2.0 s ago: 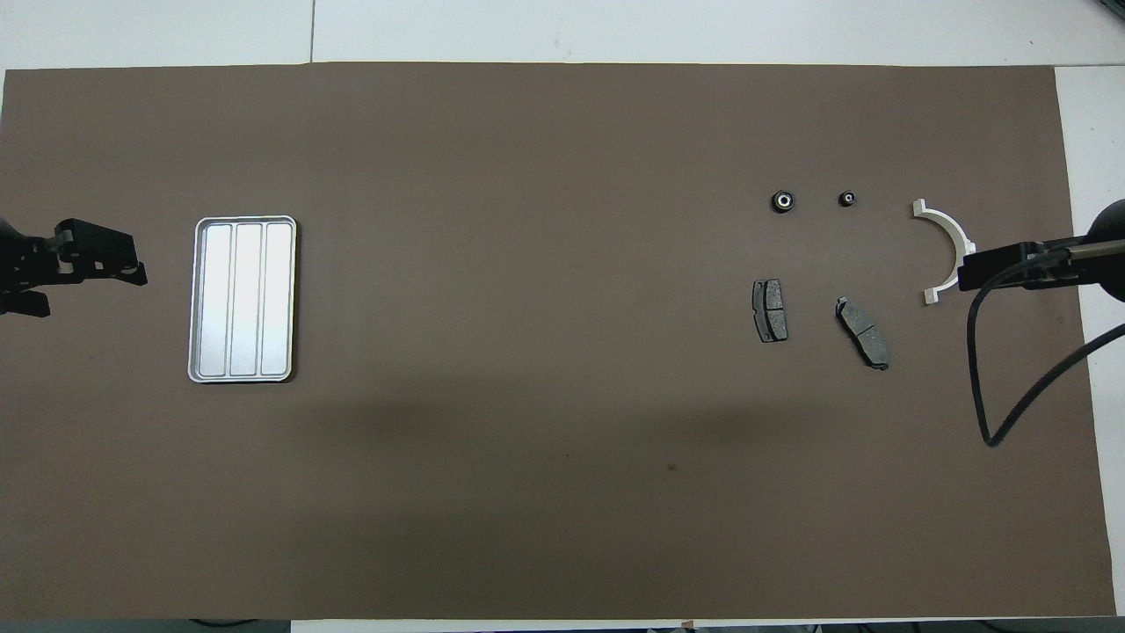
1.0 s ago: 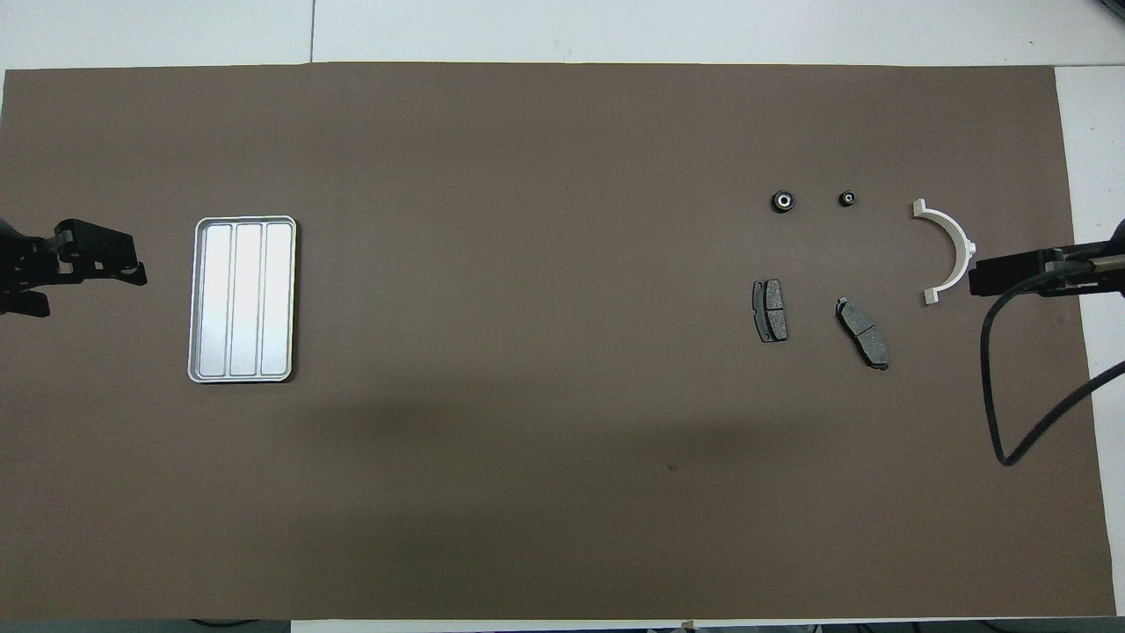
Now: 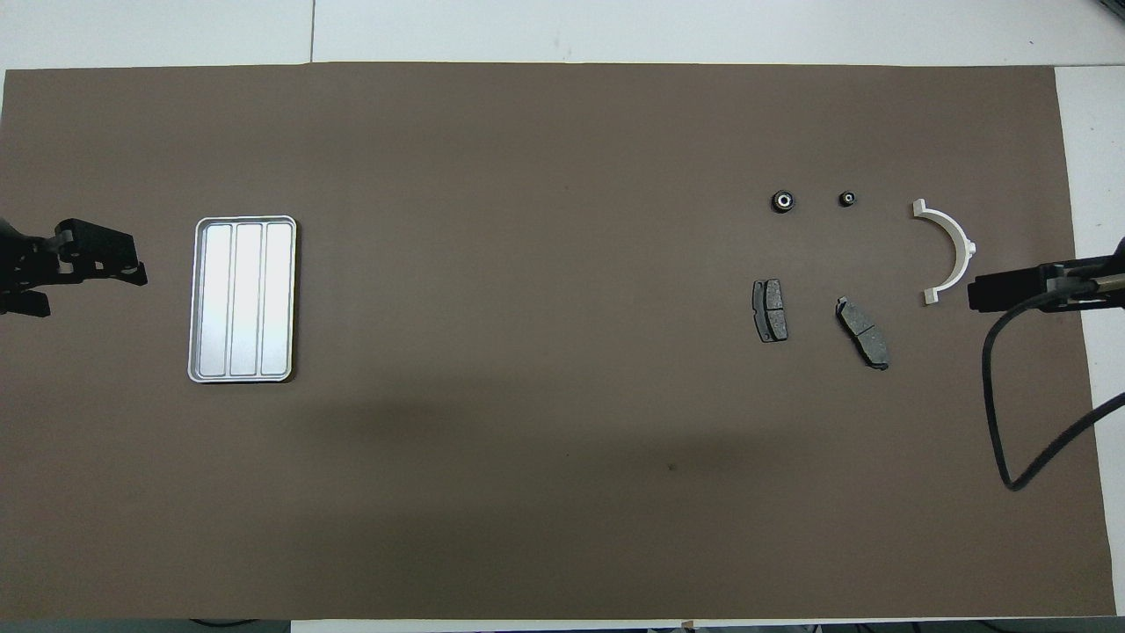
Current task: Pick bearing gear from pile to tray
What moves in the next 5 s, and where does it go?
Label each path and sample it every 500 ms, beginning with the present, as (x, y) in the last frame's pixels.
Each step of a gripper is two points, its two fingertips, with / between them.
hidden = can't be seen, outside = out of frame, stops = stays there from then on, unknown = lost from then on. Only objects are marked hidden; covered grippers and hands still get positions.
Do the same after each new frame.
robot's right gripper: (1083, 287)/(978, 295) (996, 248)/(905, 256) (905, 239)/(831, 240) (845, 226)/(783, 224) (819, 215)/(760, 217) (817, 198)/(758, 201) (814, 199)/(760, 201) (813, 200)/(765, 200) (805, 204)/(769, 203) (794, 203)/(772, 202) (796, 205)/(773, 204)

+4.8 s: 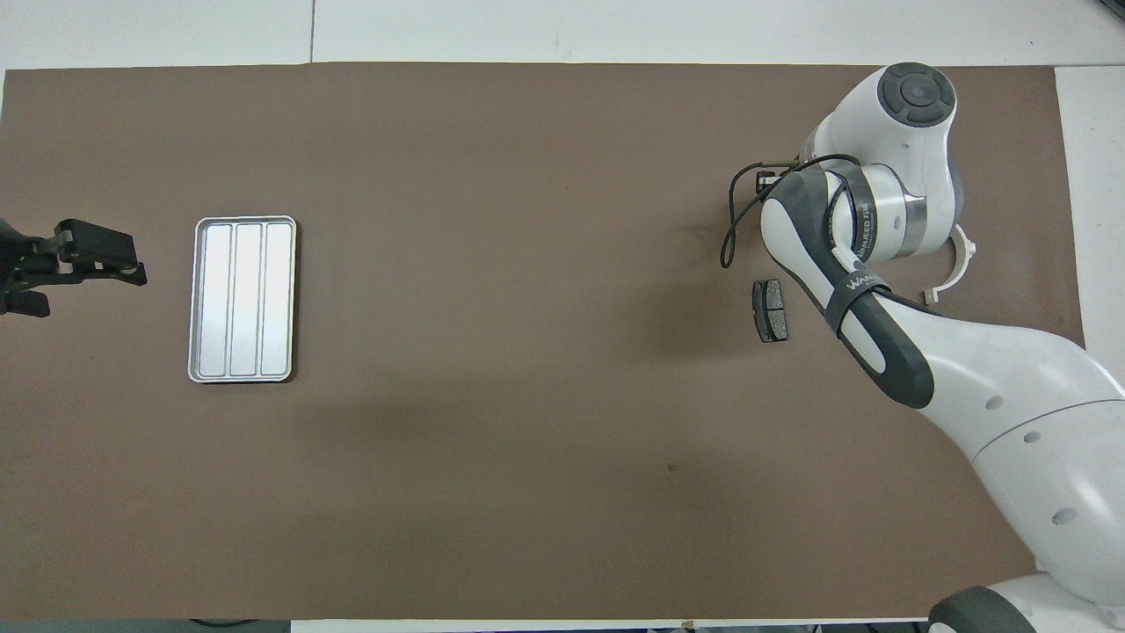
robot's left gripper: (135, 273)/(43, 304) (135, 273)/(43, 304) (135, 273)/(43, 304) (135, 273)/(43, 304) (135, 273)/(43, 304) (135, 273)/(43, 304) (135, 273)/(43, 304) (135, 273)/(43, 304) (135, 273)/(43, 304) (135, 273)/(43, 304) (154, 261)/(68, 299)
robot's right gripper: (795, 203)/(772, 202) (809, 193)/(785, 192) (760, 215)/(734, 209) (635, 269)/(610, 258) (528, 309)/(504, 294) (498, 326)/(477, 312) (513, 324)/(493, 312) (518, 327)/(499, 315) (527, 330)/(498, 312) (563, 317)/(508, 287) (707, 227)/(634, 214)

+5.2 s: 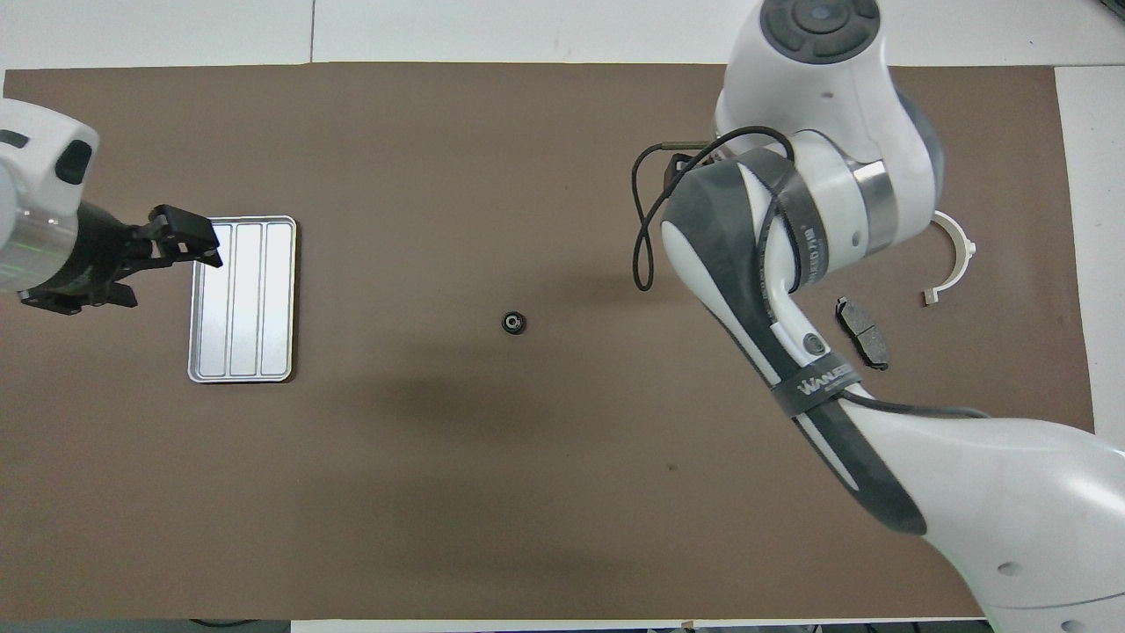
larger black bearing gear: (513, 324) (512, 324) (512, 324) (512, 324) (512, 324) hidden hidden (438, 313) (287, 316) (238, 335) (236, 346)
robot's left gripper: (218, 256)/(138, 293) (398, 238)/(336, 274) (496, 254)/(443, 287) (518, 284)/(471, 314) (521, 298)/(480, 324) (527, 304)/(490, 327) (520, 310)/(499, 323) (469, 304)/(450, 316) (266, 309)/(243, 315) (237, 325)/(215, 329) (244, 338)/(222, 342)
robot's right gripper: (769, 204)/(694, 200) (860, 179)/(791, 189) (893, 191)/(828, 200) (894, 191)/(832, 197) (881, 200)/(821, 202) (881, 203)/(821, 207) (882, 194)/(823, 198) (874, 195)/(828, 198) (866, 195)/(832, 197) (858, 195)/(839, 196) (857, 196)/(842, 197)

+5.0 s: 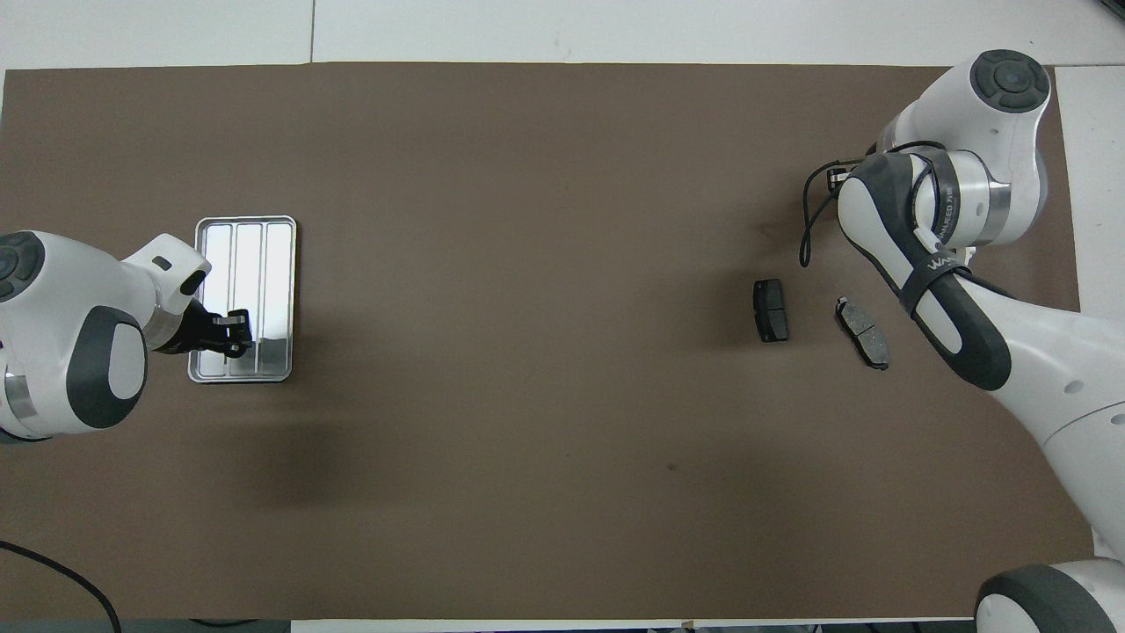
robot's left gripper: (244, 337)/(221, 342) (248, 342)/(226, 346) (248, 340)/(226, 344) (250, 338)/(224, 344) (259, 327)/(199, 340) (265, 325)/(205, 337) (256, 315)/(194, 326) (303, 288)/(240, 304) (311, 265)/(249, 287) (393, 263)/(334, 292) (507, 283)/(462, 305)
robot's right gripper: (857, 195)/(842, 196) (854, 188)/(837, 188) (753, 231)/(734, 226) (612, 298)/(594, 289) (527, 334)/(511, 323) (516, 337)/(502, 328) (529, 328)/(516, 319) (531, 330)/(518, 321) (561, 324)/(513, 291) (644, 243)/(578, 217) (845, 166)/(763, 175)

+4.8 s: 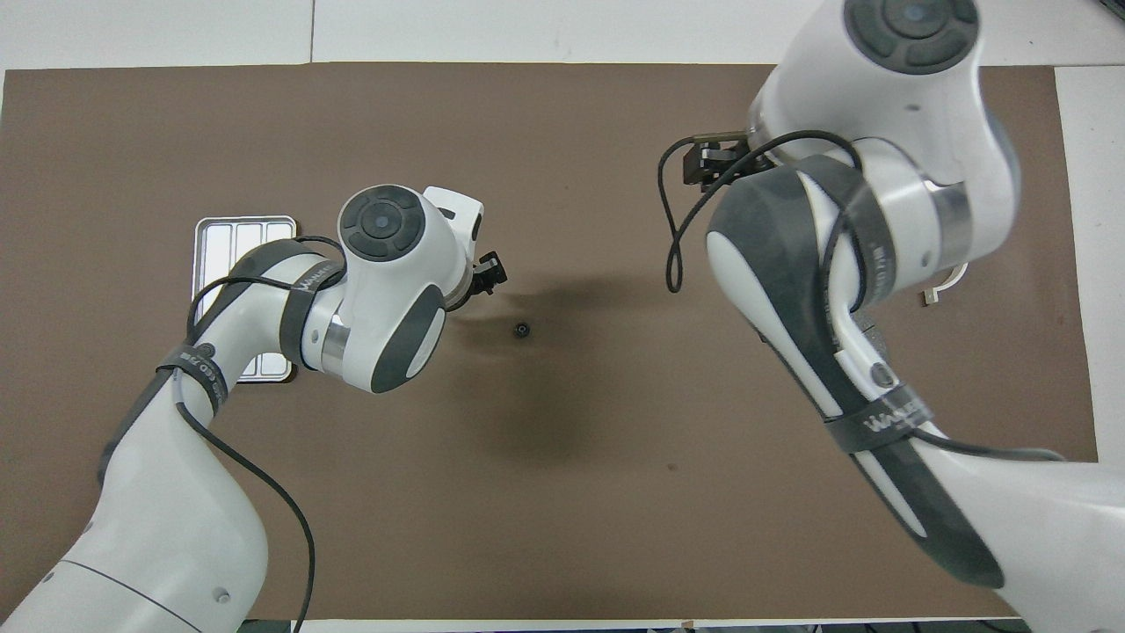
smaller black bearing gear: (522, 329) (522, 329) (522, 329) hidden hidden hidden (307, 269) (259, 275) (238, 279) (246, 281) (246, 281)
robot's left gripper: (483, 284)/(431, 309) (515, 288)/(478, 307) (529, 306)/(495, 324) (532, 316)/(504, 331) (530, 317)/(508, 329) (505, 313)/(492, 321) (308, 264)/(293, 271) (230, 276)/(215, 281) (243, 272)/(229, 277) (250, 271)/(234, 277) (260, 262)/(213, 278)
robot's right gripper: (780, 185)/(700, 184) (951, 156)/(865, 174) (1022, 161)/(930, 180) (1057, 178)/(958, 197) (1046, 235)/(955, 247) (1057, 238)/(963, 250) (1074, 233)/(977, 245) (1087, 234)/(987, 247) (1080, 235)/(981, 248) (1079, 242)/(980, 244) (1074, 245)/(975, 245)

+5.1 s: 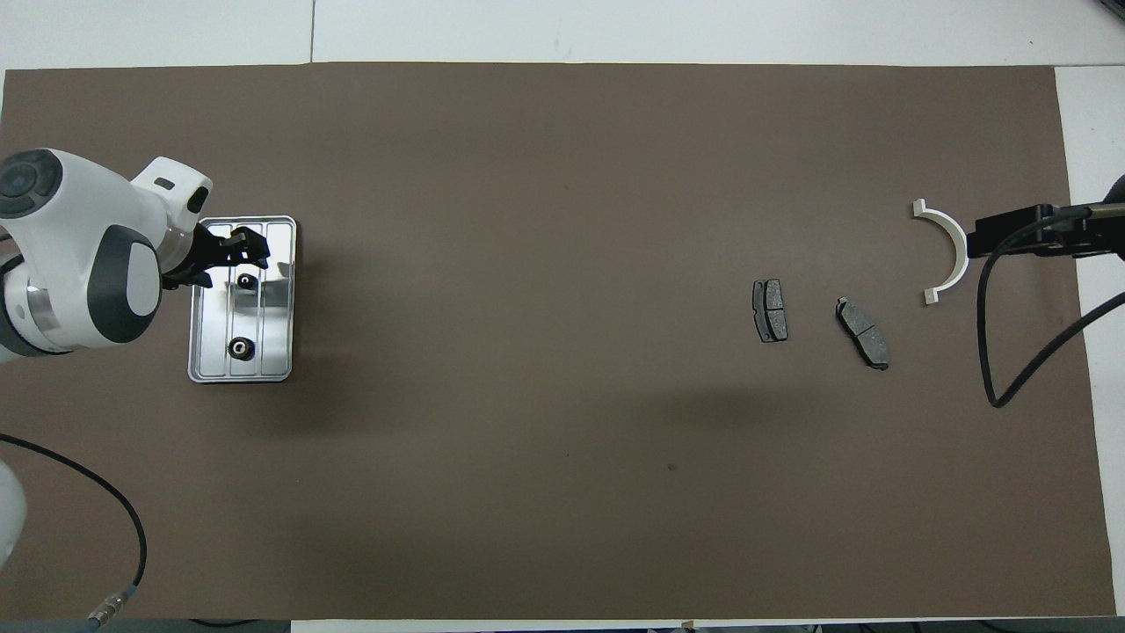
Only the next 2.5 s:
robot's left gripper: (257, 259)/(205, 277) (170, 261)/(97, 289) (143, 291)/(62, 321) (147, 292)/(65, 322) (138, 291)/(54, 319) (149, 287)/(62, 311)

